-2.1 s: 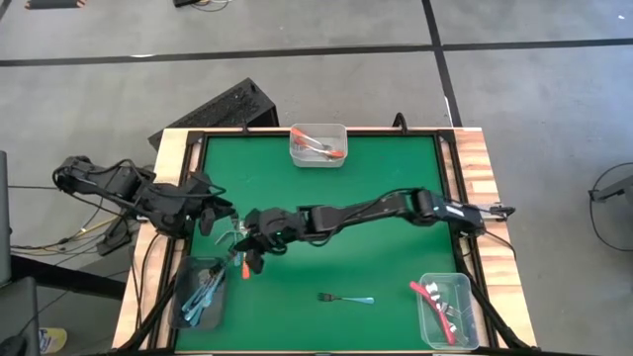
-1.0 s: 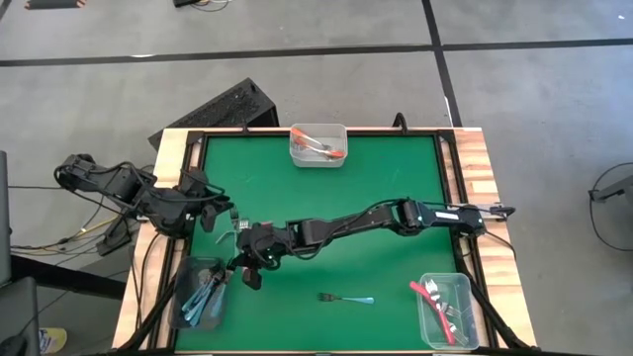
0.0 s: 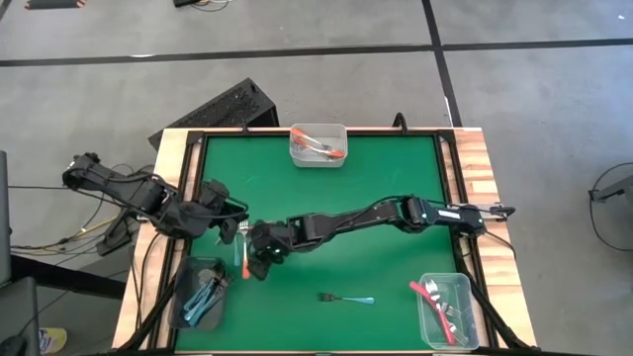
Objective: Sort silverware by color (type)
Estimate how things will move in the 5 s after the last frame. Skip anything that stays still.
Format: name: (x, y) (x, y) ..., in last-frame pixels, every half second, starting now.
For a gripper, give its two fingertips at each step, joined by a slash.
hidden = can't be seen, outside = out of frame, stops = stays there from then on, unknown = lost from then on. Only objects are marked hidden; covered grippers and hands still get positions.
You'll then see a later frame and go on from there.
blue-handled fork: (346, 299) (346, 299) (346, 299) (346, 299) (330, 288) (296, 250) (284, 234) (285, 234) (287, 233) (252, 220) (212, 249)
robot's left gripper: (244, 210)/(248, 215) (247, 210)/(251, 215) (252, 213)/(255, 219) (252, 212)/(255, 219) (252, 214)/(254, 221) (255, 218)/(257, 226) (270, 217)/(269, 226) (274, 214)/(272, 223) (288, 228)/(288, 228) (269, 213)/(269, 213) (210, 247)/(210, 247)
robot's right gripper: (248, 264)/(256, 252) (310, 274)/(314, 260) (333, 300)/(336, 288) (341, 309)/(342, 297) (322, 283)/(323, 282) (290, 244)/(290, 243) (280, 243)/(280, 243) (283, 233)/(283, 233) (286, 232)/(286, 232) (280, 213)/(280, 207) (294, 204)/(298, 197)

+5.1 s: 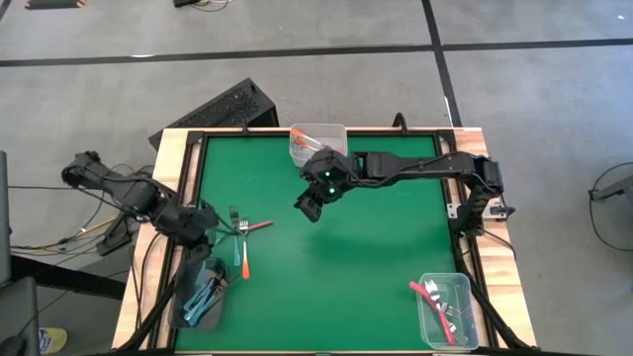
blue-handled fork: (205, 257) (202, 275) (199, 292) stops
blue-handled fork: (235, 235) (235, 235) (235, 235) (235, 235) (235, 235) (235, 235) (235, 235) (232, 238) (219, 258) (210, 276) (207, 291)
red-handled fork: (244, 230) (244, 230) (244, 230) (244, 230) (244, 230) (244, 230) (248, 233) (252, 237) (257, 248) (259, 254) (259, 254)
orange-handled fork: (245, 250) (245, 250) (245, 250) (245, 250) (245, 250) (245, 250) (250, 253) (255, 256) (264, 258) (269, 259) (269, 259)
robot's left gripper: (211, 252)/(211, 252) (205, 276)/(207, 279) (222, 243)/(226, 250) (226, 210)/(232, 215) (226, 202)/(233, 206) (231, 211)/(236, 215) (240, 215)/(240, 215) (241, 200)/(241, 200) (234, 220)/(234, 220) (212, 256)/(212, 256) (206, 259)/(209, 265)
robot's right gripper: (294, 207)/(298, 200) (293, 214)/(297, 207) (299, 211)/(303, 205) (315, 186)/(319, 180) (326, 198)/(329, 190) (326, 195)/(329, 188) (326, 200)/(329, 192) (317, 193)/(321, 186) (313, 194)/(317, 187) (310, 213)/(315, 208) (296, 234)/(302, 229)

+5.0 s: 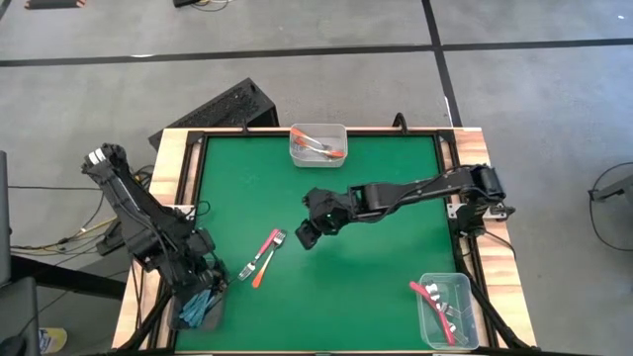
red-handled fork: (259, 254) (259, 254) (259, 254) (257, 257) (267, 249) (280, 239) (293, 229) (303, 222) stops
robot's left gripper: (206, 259)/(209, 265) (217, 246)/(221, 254) (210, 249)/(215, 256) (209, 251)/(213, 258) (214, 247)/(219, 254) (217, 242)/(223, 249) (222, 235)/(228, 241) (240, 216)/(247, 223) (252, 223)/(257, 231) (238, 241)/(244, 246) (228, 240)/(235, 245)
robot's right gripper: (296, 234)/(302, 229) (280, 242)/(280, 232) (250, 250)/(249, 240) (266, 259)/(263, 251) (269, 249)/(267, 240) (272, 250)/(269, 239) (288, 234)/(288, 233) (325, 206)/(325, 205) (308, 224)/(311, 215) (297, 227)/(298, 217) (300, 226)/(301, 219)

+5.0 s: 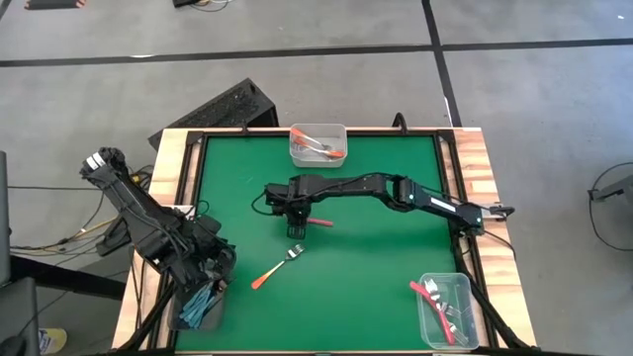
red-handled fork: (304, 220) (316, 213) (340, 220) (385, 259) (439, 301) (450, 311) stops
orange-handled fork: (277, 267) (277, 267) (277, 267) (277, 267) (277, 267) (277, 267) (277, 267) (277, 267) (280, 268) (285, 265) (300, 229)
robot's left gripper: (228, 240)/(235, 245) (230, 234)/(236, 239) (244, 231)/(249, 238) (261, 221)/(265, 229) (278, 205)/(283, 213) (279, 199)/(284, 206) (286, 223)/(289, 230) (286, 247)/(288, 253) (290, 256)/(292, 262) (292, 265)/(292, 265) (310, 236)/(310, 236)
robot's right gripper: (300, 226)/(301, 219) (308, 211)/(308, 211) (331, 207)/(331, 207) (373, 235)/(374, 234) (430, 277)/(430, 277) (449, 295)/(453, 292) (412, 267)/(425, 261) (396, 239)/(409, 232) (386, 234)/(399, 226) (384, 238)/(396, 230) (344, 230)/(353, 221)

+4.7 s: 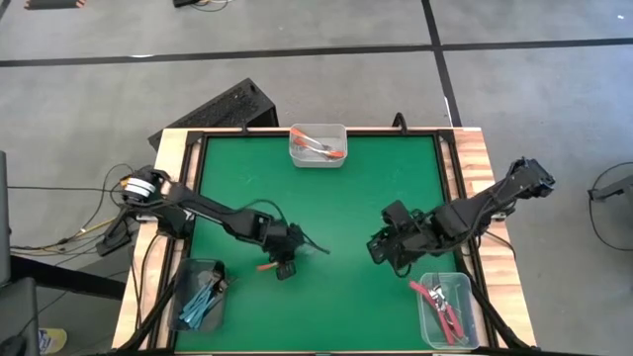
orange-handled fork: (286, 259) (310, 210) (311, 194) (317, 179) (324, 165) (331, 150) (335, 151) stops
clear tub of orange forks: (318, 145) (318, 145) (318, 145) (319, 146) (320, 146) (320, 146) (329, 148) (334, 149) stops
robot's left gripper: (295, 258)/(295, 258) (314, 209)/(314, 209) (316, 191)/(316, 191) (312, 178)/(313, 179) (291, 181)/(294, 183) (289, 181)/(293, 183) (288, 177)/(292, 179) (273, 173)/(275, 178) (264, 209)/(264, 213) (266, 214)/(266, 220) (261, 210)/(261, 216)
robot's right gripper: (373, 236)/(384, 229) (337, 217)/(345, 208) (314, 182)/(319, 173) (317, 163)/(317, 162) (321, 142)/(321, 142) (323, 152)/(323, 149) (322, 150)/(329, 138) (322, 162)/(323, 152) (326, 221)/(326, 220) (344, 243)/(343, 242) (383, 211)/(383, 210)

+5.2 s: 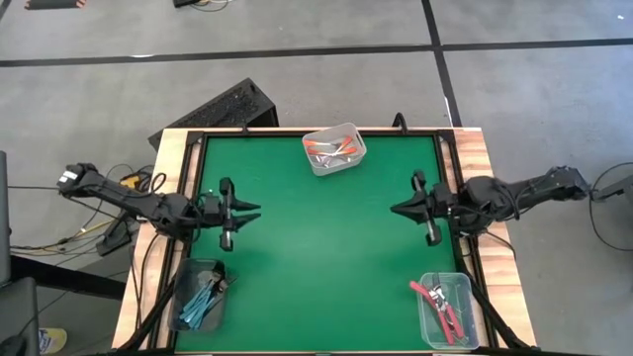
robot's left gripper: (260, 208)/(261, 214) (242, 197)/(242, 199) (239, 203)/(239, 203) (241, 207)/(241, 207) stops
robot's right gripper: (391, 210)/(390, 209) (413, 203)/(413, 203) (405, 209)/(404, 208) (401, 206)/(401, 205) (398, 202)/(398, 202) stops

